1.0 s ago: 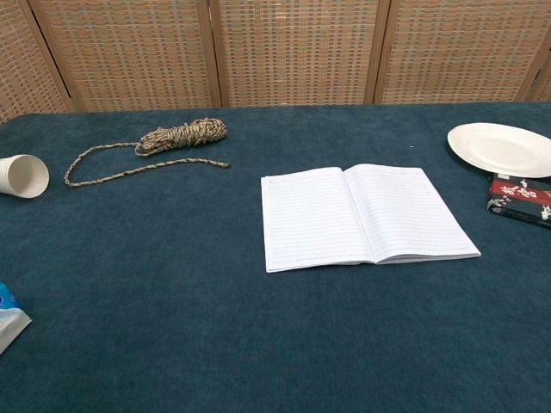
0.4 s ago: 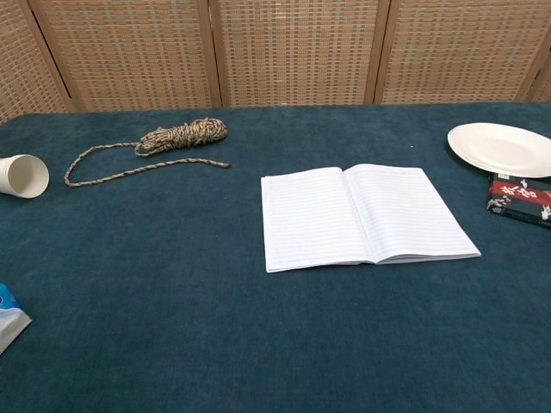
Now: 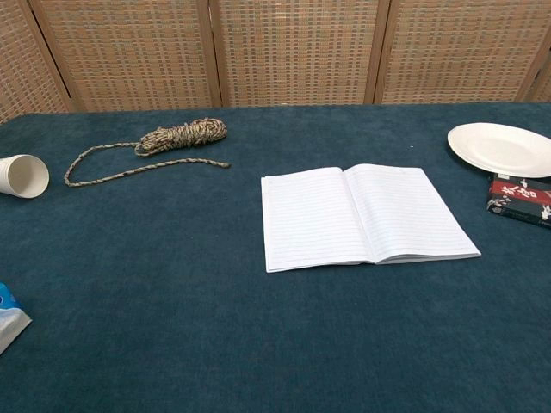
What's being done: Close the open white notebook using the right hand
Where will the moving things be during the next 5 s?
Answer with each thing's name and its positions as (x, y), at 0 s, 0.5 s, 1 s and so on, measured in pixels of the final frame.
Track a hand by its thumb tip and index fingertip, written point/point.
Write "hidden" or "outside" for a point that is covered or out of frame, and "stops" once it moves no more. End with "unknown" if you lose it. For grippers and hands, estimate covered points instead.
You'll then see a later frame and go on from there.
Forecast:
right robot hand: outside outside outside (492, 209)/(437, 99) (410, 229)/(360, 120) (343, 235)/(301, 131) (322, 251)/(288, 160) (318, 268)/(286, 182) (311, 273)/(281, 194) (315, 273)/(287, 196) (314, 272)/(286, 194)

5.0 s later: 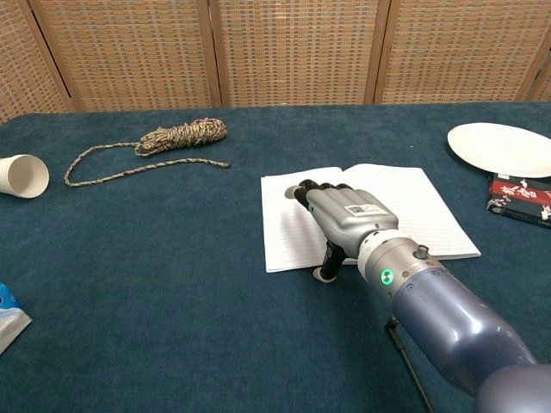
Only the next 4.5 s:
white notebook with yellow spine: (363, 217) (364, 210) (369, 198) (382, 191) (397, 183) (409, 180) (416, 191) (424, 211) stops
right robot hand: (314, 272)/(286, 194) (316, 250)/(291, 189) (326, 218)/(305, 177) (347, 205)/(332, 157) (379, 188)/(370, 127) (406, 183)/(400, 116) (434, 186)/(424, 114) (474, 186)/(462, 109) (536, 206)/(517, 125) outside

